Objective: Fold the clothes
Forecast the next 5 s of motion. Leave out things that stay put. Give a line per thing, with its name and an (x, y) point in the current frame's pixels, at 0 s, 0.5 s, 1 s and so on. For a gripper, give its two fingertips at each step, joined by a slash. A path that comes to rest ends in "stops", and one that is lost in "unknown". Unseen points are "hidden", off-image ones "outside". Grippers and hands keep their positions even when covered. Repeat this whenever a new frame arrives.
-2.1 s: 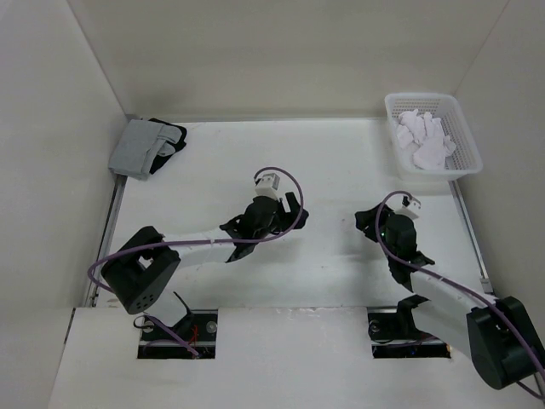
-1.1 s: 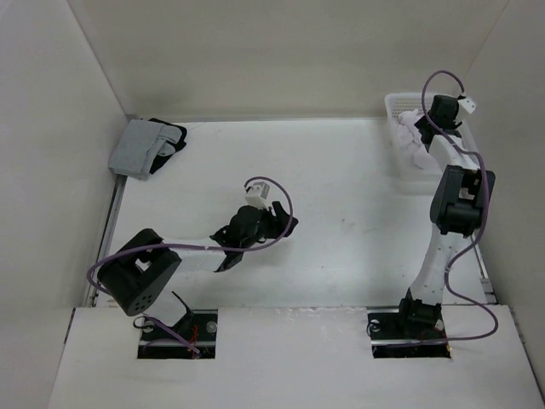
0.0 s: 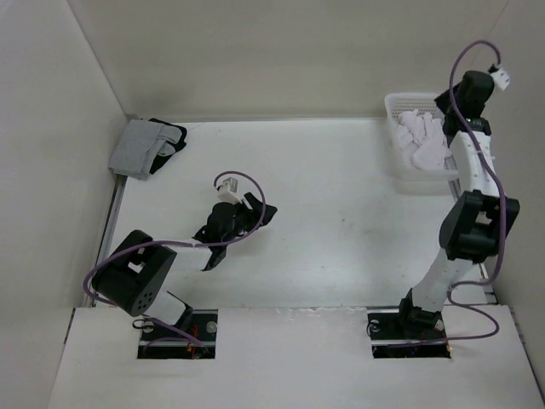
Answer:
white tank top: (425, 140) (425, 140) (425, 140) (423, 141) (428, 129) (415, 134) (341, 195) (298, 229) (296, 227) (294, 222) (290, 210)
robot's left gripper: (264, 211)/(275, 208) (265, 211)/(276, 207) (263, 211)/(274, 207) (253, 209)/(262, 203) (252, 208)/(261, 202) (253, 207)/(262, 202) (235, 200)/(243, 193) (216, 211)/(225, 203) (255, 210)/(271, 209) (272, 210)/(276, 210) (230, 224)/(232, 223)
robot's right gripper: (445, 95)/(445, 95) (443, 96)/(447, 101) (427, 139)/(436, 148) (425, 151)/(426, 152) (425, 143)/(425, 143) (445, 53)/(445, 53) (355, 67)/(355, 67) (290, 232)/(300, 233) (319, 229)/(328, 233) (330, 227)/(341, 232) (332, 161)/(332, 161)

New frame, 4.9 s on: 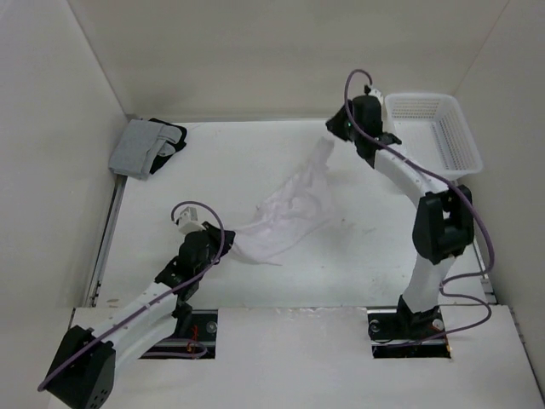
white tank top: (290, 210) (290, 210) (292, 200) (300, 220) (302, 225) (301, 226) (301, 227) (309, 230) (313, 230) (305, 230) (293, 232)
robot's left gripper: (231, 233)/(233, 231) (244, 225)/(247, 223) (254, 213)/(255, 212) (257, 225)/(262, 222) (248, 240)/(259, 233) (241, 241)/(254, 234) (240, 235)/(252, 228) (242, 241)/(256, 236) (268, 244)/(278, 242) (258, 169)/(260, 168) (232, 164)/(234, 163)
robot's right gripper: (326, 123)/(331, 125) (306, 225)/(310, 226) (304, 224)/(304, 224) (332, 214)/(332, 214) (343, 199)/(348, 203) (312, 269)/(321, 271) (312, 271)/(312, 271) (367, 228)/(367, 228) (383, 234)/(383, 234) (363, 200)/(363, 200) (337, 260)/(337, 260)

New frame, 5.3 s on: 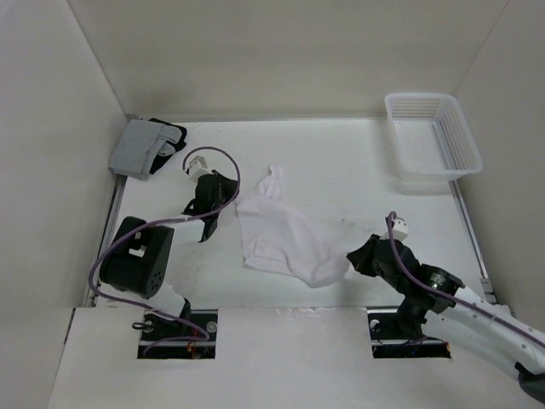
white tank top: (286, 233) (287, 233) (287, 233) (287, 233) (287, 233) (287, 233) (287, 233) (290, 218) (298, 195) (295, 181) (283, 115)
robot's left gripper: (236, 183)/(238, 182) (260, 239)/(263, 238) (247, 254)/(253, 252) (250, 249)/(255, 247) (252, 244)/(257, 243) (253, 247)/(258, 245) (254, 249)/(258, 248) (256, 235)/(258, 234) (195, 165)/(196, 165) (198, 121)/(199, 119) (182, 49)/(183, 48)
robot's right gripper: (348, 255)/(348, 255) (347, 246)/(347, 246) (345, 246)/(345, 246) (344, 246)/(344, 246) (344, 246)/(344, 246) (344, 246)/(344, 246) (344, 246)/(344, 246) (346, 240)/(346, 240) (411, 180)/(411, 180) (374, 113)/(374, 113) (360, 25)/(360, 25)

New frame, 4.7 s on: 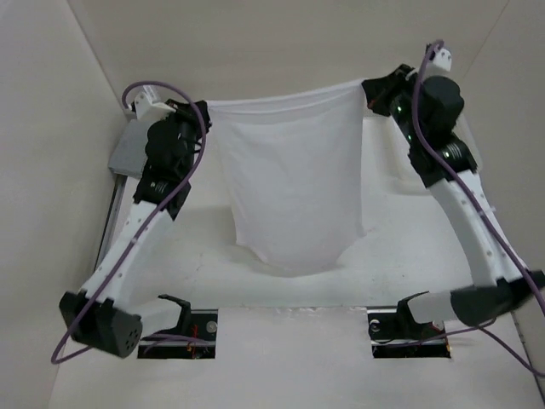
white tank top: (294, 175) (279, 106) (279, 163) (279, 190) (279, 198) (282, 188) (285, 178) (286, 176) (286, 176) (278, 187) (271, 213)
robot's left gripper: (201, 103)/(203, 101) (169, 31)/(170, 30) (206, 162)/(207, 161) (206, 237)/(207, 236) (214, 176)/(216, 174) (230, 126)/(238, 119) (219, 192)/(227, 185) (227, 199)/(229, 197) (226, 198)/(227, 196) (220, 183)/(221, 181) (171, 182)/(172, 182)
robot's right gripper: (365, 81)/(365, 81) (376, 5)/(376, 5) (341, 181)/(341, 181) (323, 292)/(323, 292) (340, 198)/(340, 198) (336, 141)/(340, 145) (323, 194)/(323, 194) (328, 216)/(334, 220) (327, 216)/(328, 217) (330, 211)/(330, 211) (371, 222)/(371, 222)

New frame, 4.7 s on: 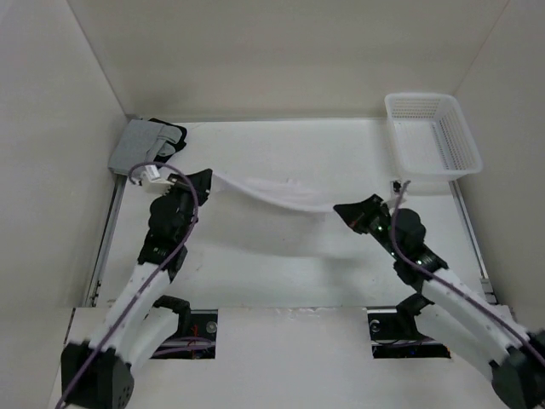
white tank top: (272, 194) (271, 228) (270, 243) (272, 211) (272, 222) (274, 227) (282, 227) (289, 226) (297, 225) stops
robot's left gripper: (209, 171)/(210, 169) (177, 187)/(178, 186) (210, 200)/(212, 198) (214, 169)/(215, 168) (208, 202)/(209, 201) (206, 234)/(211, 229) (226, 224)/(230, 220) (233, 218)/(239, 214) (230, 212)/(235, 209) (228, 211)/(233, 207) (246, 219)/(252, 216)
robot's right gripper: (335, 206)/(335, 206) (357, 226)/(357, 226) (334, 204)/(334, 204) (331, 174)/(331, 174) (334, 213)/(334, 213) (335, 234)/(344, 240) (322, 226)/(323, 226) (346, 211)/(346, 211) (285, 203)/(292, 203) (287, 209)/(287, 209) (280, 221)/(285, 222)

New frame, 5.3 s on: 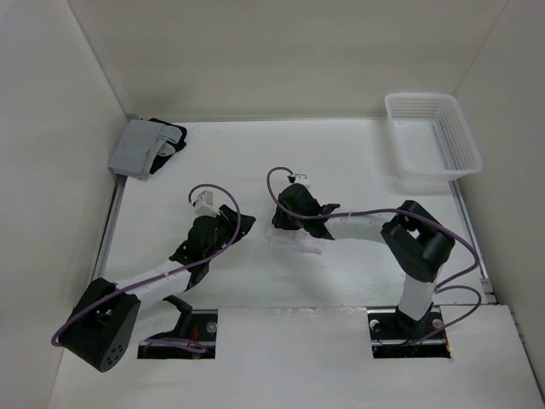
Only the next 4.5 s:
robot's left gripper: (247, 221)/(253, 217) (251, 220)/(257, 216) (263, 200)/(265, 199) (292, 201)/(293, 200) (276, 205)/(277, 203) (274, 201)/(276, 200) (297, 199)/(299, 199) (281, 196)/(283, 195) (259, 188)/(272, 182) (224, 211)/(243, 204)
robot's right gripper: (274, 221)/(280, 221) (276, 224)/(276, 224) (284, 235)/(288, 234) (297, 227)/(297, 227) (299, 230)/(299, 230) (301, 228)/(301, 228) (310, 200)/(310, 200) (314, 202)/(314, 202) (328, 172)/(336, 177) (358, 196)/(377, 208)

